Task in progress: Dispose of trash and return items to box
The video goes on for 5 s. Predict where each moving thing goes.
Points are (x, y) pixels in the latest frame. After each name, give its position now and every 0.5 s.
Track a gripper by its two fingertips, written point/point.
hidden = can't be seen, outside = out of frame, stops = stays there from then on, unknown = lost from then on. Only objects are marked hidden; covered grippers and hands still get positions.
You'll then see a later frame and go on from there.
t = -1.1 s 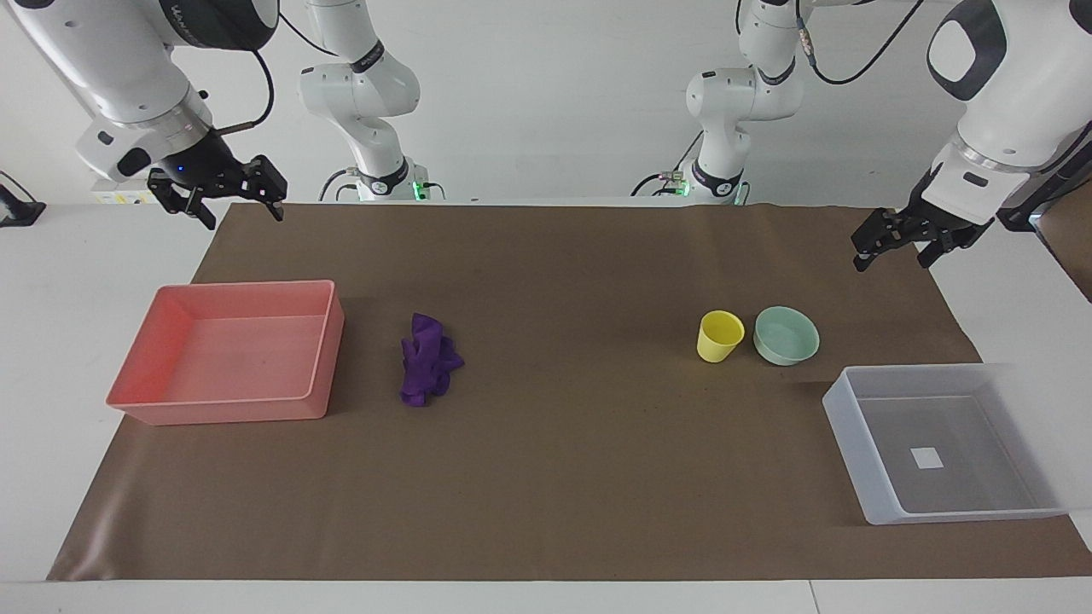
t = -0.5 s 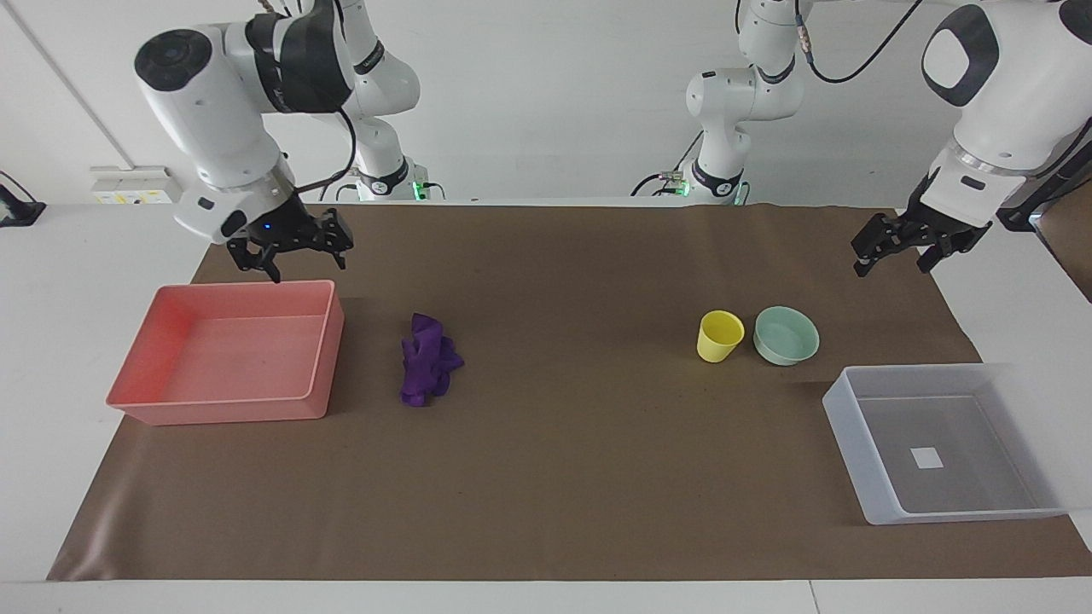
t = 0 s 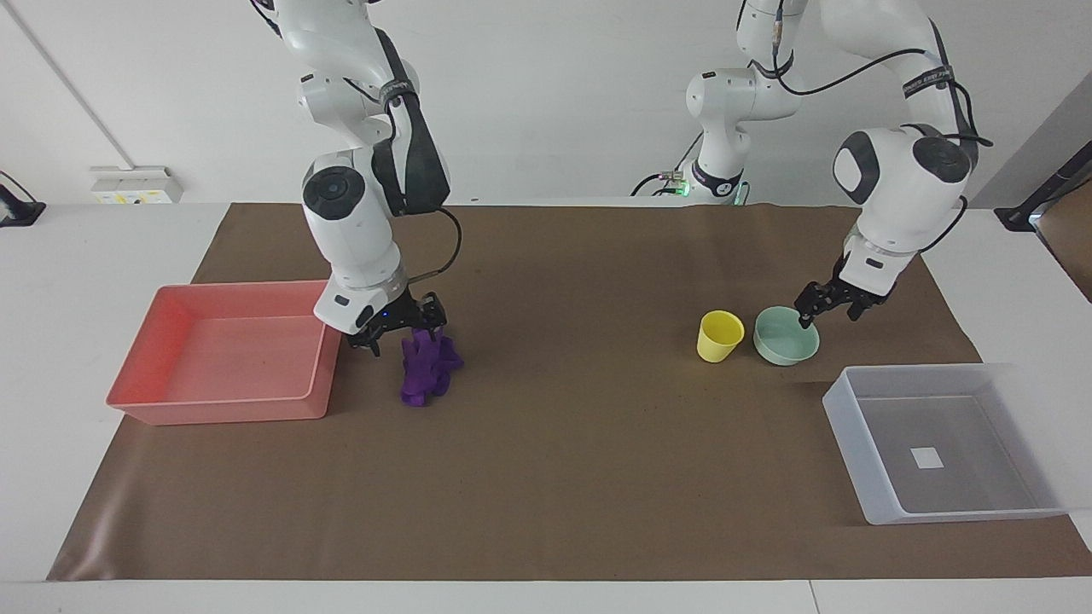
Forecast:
purple cloth: (428, 360) (428, 364) (421, 369) (379, 336) (248, 302) (227, 310) (250, 333) (263, 348) stops
pale green bowl: (787, 336) (787, 336) (794, 333) (901, 355) (943, 457) (938, 474) stops
yellow cup: (720, 336) (720, 336) (720, 336) (720, 336) (720, 336) (720, 336) (720, 336) (720, 336) (720, 335) (750, 347) (857, 388)
robot's left gripper: (806, 327)/(850, 319) (794, 360)/(823, 355) (815, 332)/(817, 332) (914, 346)/(915, 346) (955, 456)/(956, 455) (941, 469)/(954, 458) (925, 383)/(969, 364) (758, 332)/(806, 325) (728, 331)/(756, 326) (742, 339)/(744, 338) (890, 375)/(892, 374)
robot's right gripper: (378, 353)/(430, 340) (391, 368)/(436, 357) (406, 368)/(420, 365) (375, 330)/(380, 329) (235, 297)/(241, 297) (221, 307)/(226, 307) (240, 331)/(246, 331) (218, 327)/(258, 323) (253, 323)/(310, 315) (290, 294)/(347, 289) (265, 225)/(325, 220)

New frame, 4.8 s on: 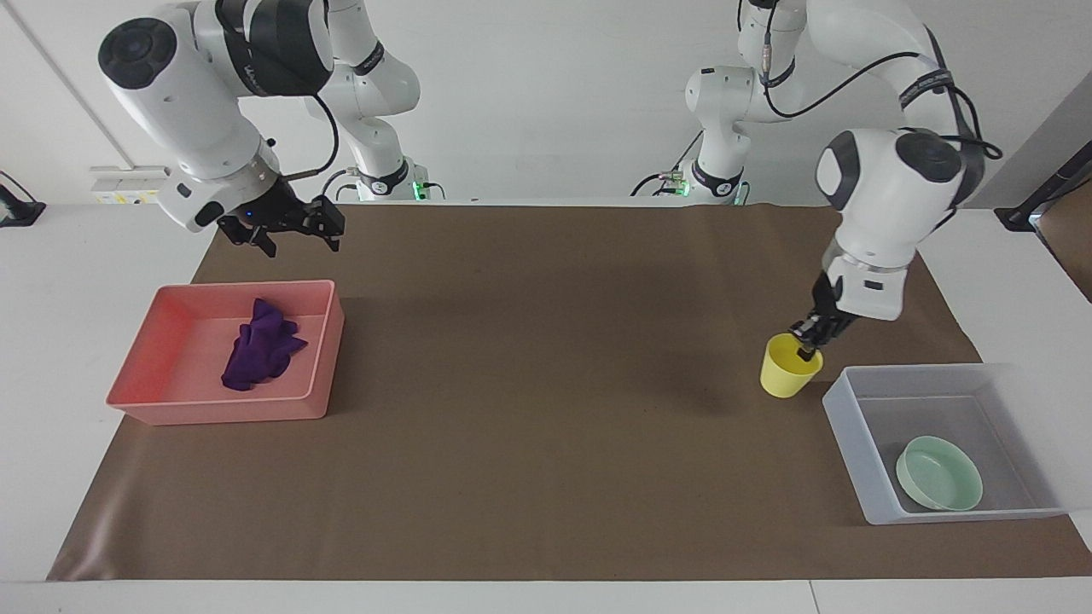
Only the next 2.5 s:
pale green bowl: (938, 474) (938, 474) (938, 474) (921, 456) stops
yellow cup: (788, 365) (961, 423) (938, 453) (919, 437) stops
robot's left gripper: (798, 356)/(800, 356) (981, 407)/(981, 406) (950, 444)/(950, 443) (929, 431)/(930, 430) (923, 433)/(933, 421) (917, 387)/(953, 365)
robot's right gripper: (276, 254)/(334, 250) (250, 208)/(310, 199) (246, 202)/(306, 193) (246, 202)/(307, 199) stops

